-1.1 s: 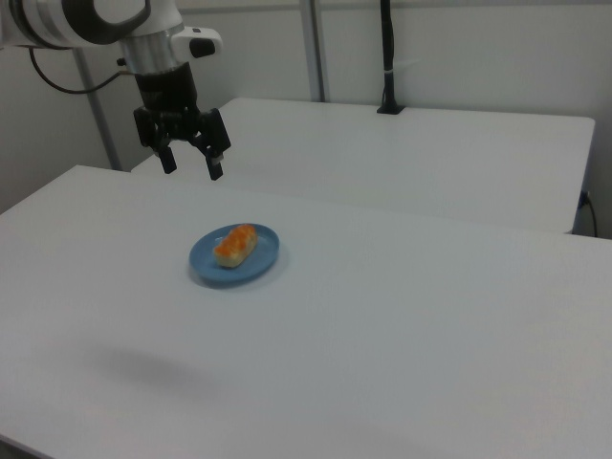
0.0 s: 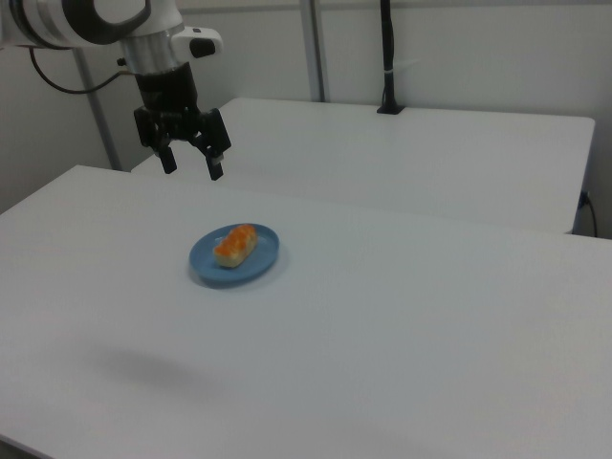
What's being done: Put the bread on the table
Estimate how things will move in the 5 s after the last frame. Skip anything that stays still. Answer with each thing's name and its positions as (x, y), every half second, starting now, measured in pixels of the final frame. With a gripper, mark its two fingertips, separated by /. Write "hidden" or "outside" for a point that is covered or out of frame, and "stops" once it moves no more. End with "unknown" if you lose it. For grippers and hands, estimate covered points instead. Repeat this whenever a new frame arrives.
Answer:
golden bread roll: (235, 246) (235, 246) (235, 246) (235, 246) (235, 246) (235, 246) (235, 246) (235, 246) (255, 233) (278, 225) (321, 265)
gripper: (218, 176)/(175, 171) (217, 177)/(175, 172) (217, 183)/(175, 177) (223, 188)/(181, 182) (233, 201)/(194, 193) (244, 230)/(210, 222) (251, 245)/(217, 238) (246, 256)/(217, 249) (240, 244)/(231, 242) (284, 235)/(274, 233) (336, 277)/(321, 276)

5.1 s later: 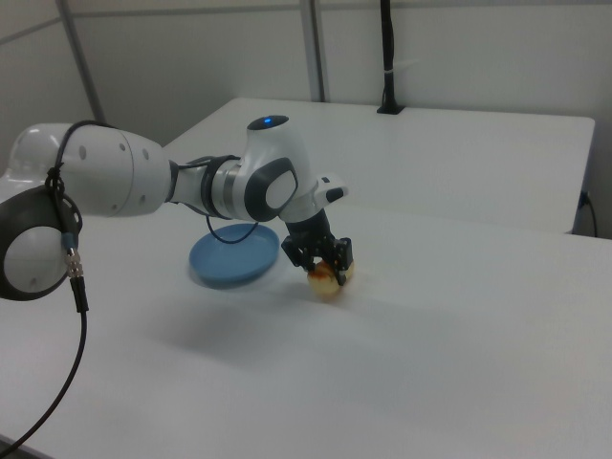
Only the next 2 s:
gripper: (343, 282)/(320, 280) (349, 263)/(311, 261) (291, 209)/(253, 207) (229, 177)/(188, 174) (222, 182)/(181, 177)

